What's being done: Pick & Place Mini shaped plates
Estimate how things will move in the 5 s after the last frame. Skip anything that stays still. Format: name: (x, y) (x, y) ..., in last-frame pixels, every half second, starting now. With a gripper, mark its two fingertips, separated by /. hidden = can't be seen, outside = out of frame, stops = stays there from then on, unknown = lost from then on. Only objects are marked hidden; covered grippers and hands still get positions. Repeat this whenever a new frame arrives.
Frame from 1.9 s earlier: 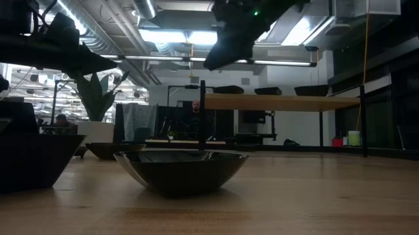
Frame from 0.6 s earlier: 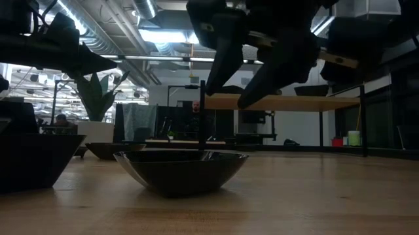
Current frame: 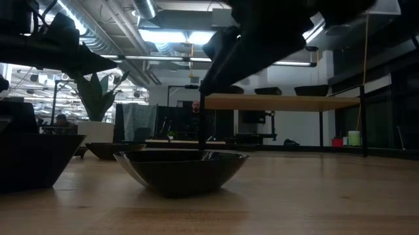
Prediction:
glossy black mini plate: (181, 172) (181, 172) (181, 172) (182, 173) (182, 175) (183, 176) (183, 175) (188, 161) (198, 129) (214, 82) (232, 31)
robot's right gripper: (212, 91)/(199, 97) (182, 103)/(177, 108) (169, 136)/(163, 138) (170, 146)/(164, 149) (183, 154)/(177, 156) (181, 153)/(176, 155) (182, 168)/(176, 169) (179, 167)/(179, 167) (187, 126)/(187, 126) (209, 57)/(209, 58) (224, 21)/(223, 21)

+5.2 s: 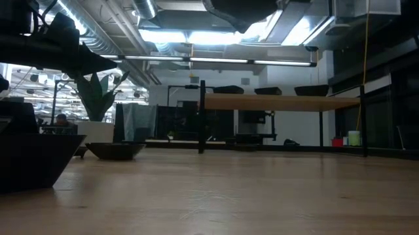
glossy black mini plate: (241, 8) (242, 9) (242, 26) (243, 34) (241, 48) (238, 68) (240, 76) (237, 81) (232, 85) (229, 89) (229, 89)
robot's right gripper: (228, 17)/(227, 18) (233, 21)/(233, 22) (240, 38)/(240, 38) (248, 38)/(247, 39) (242, 47)/(242, 47) (241, 68)/(242, 68) (255, 70)/(256, 70) (252, 82)/(252, 82) (246, 80)/(250, 81) (237, 79)/(248, 83) (216, 55)/(227, 62)

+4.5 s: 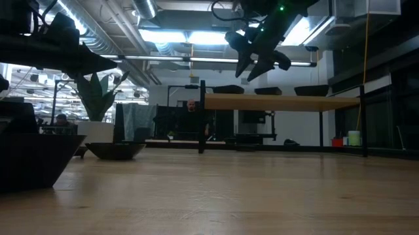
robot's right gripper: (237, 79)/(249, 83) (217, 57)/(228, 63) (208, 41)/(215, 47) (224, 60)/(221, 69) (231, 110)/(237, 110) (212, 124)/(213, 124) (217, 123)/(217, 123) (215, 124)/(215, 124) (208, 120)/(208, 120) (196, 110)/(196, 110) (185, 126)/(185, 126)

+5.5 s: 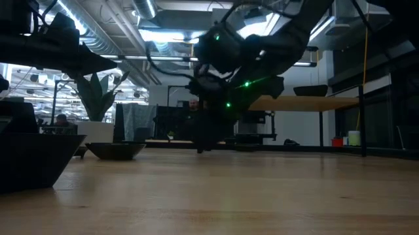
glossy black mini plate: (228, 89) (226, 88) (225, 88) (225, 89) (225, 89) (225, 89) (225, 89) (225, 89) (216, 88) (197, 85) (176, 81)
wooden shelf with black metal frame: (282, 107) (279, 106) (277, 106) (278, 107) (278, 107) (278, 107) (278, 107) (278, 107) (270, 106) (254, 104) (237, 102)
curved black mini plate: hidden hidden hidden (224, 90) (224, 90) (224, 90) (224, 90) (224, 90) hidden hidden (176, 82)
wide black mini dish: (311, 91) (308, 89) (307, 90) (308, 91) hidden hidden (308, 91) (308, 91) (302, 90) (289, 86) (276, 83)
robot's right gripper: (205, 131)/(205, 131) (209, 126)/(209, 126) (206, 126)/(206, 126) (220, 131)/(220, 131) (242, 142)/(243, 142) (220, 145)/(220, 145) (204, 143)/(204, 143) (197, 140)/(197, 140) (187, 134)/(187, 134) (167, 127)/(167, 127) (137, 129)/(138, 129)

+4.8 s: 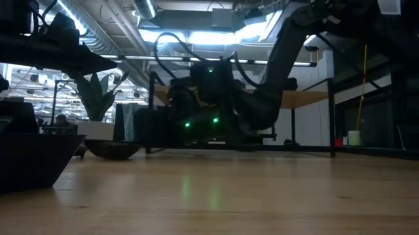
glossy black mini plate: (184, 83) (165, 78) (158, 75) (154, 72) (150, 69) (154, 65) (166, 65) stops
wooden shelf with black metal frame: (242, 103) (229, 100) (222, 99) (218, 97) (213, 95) (215, 93) (220, 93) stops
curved black mini plate: (183, 84) (164, 80) (158, 77) hidden hidden hidden (167, 67) stops
wide black mini dish: (280, 84) (270, 80) (264, 80) (261, 79) (258, 77) (260, 76) (266, 78) stops
robot's right gripper: (147, 136)/(147, 136) (127, 120)/(127, 120) (118, 118)/(118, 118) (110, 117)/(110, 117) (112, 116)/(117, 115) (126, 121)/(136, 121) (147, 137)/(155, 136) (145, 139)/(155, 136) (191, 98)/(196, 99) outside outside

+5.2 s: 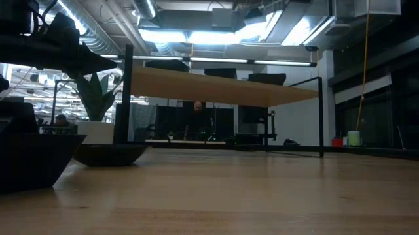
glossy black mini plate: (168, 65) (168, 65) (168, 65) (168, 65) (168, 65) (168, 65) (168, 65) (159, 63) (142, 61) (131, 59) (128, 58)
wooden shelf with black metal frame: (221, 93) (221, 93) (221, 93) (221, 93) (221, 93) (221, 93) (221, 93) (213, 91) (199, 89) (190, 88) (189, 87)
curved black mini plate: (167, 67) (167, 67) (167, 67) (167, 67) (167, 67) (167, 67) (167, 67) (158, 65) (141, 63) (130, 61) (128, 60)
angular black mini dish: (221, 74) (221, 74) (221, 74) (221, 74) (221, 74) (221, 74) (221, 74) (213, 71) (198, 67) (187, 64) (185, 61)
wide black mini dish: (267, 79) (267, 79) (267, 79) (267, 79) (267, 79) (267, 79) (267, 79) (264, 76) (256, 71) (252, 67) (253, 64)
robot's right gripper: outside/(276, 0) (256, 44)/(259, 46) (255, 87)/(258, 90) (257, 108)/(260, 111) (275, 113)/(275, 114) (283, 117)/(283, 118) (304, 127)/(304, 127) (305, 135)/(305, 135) (301, 136)/(301, 136) (302, 138)/(302, 138) (306, 128)/(307, 128)

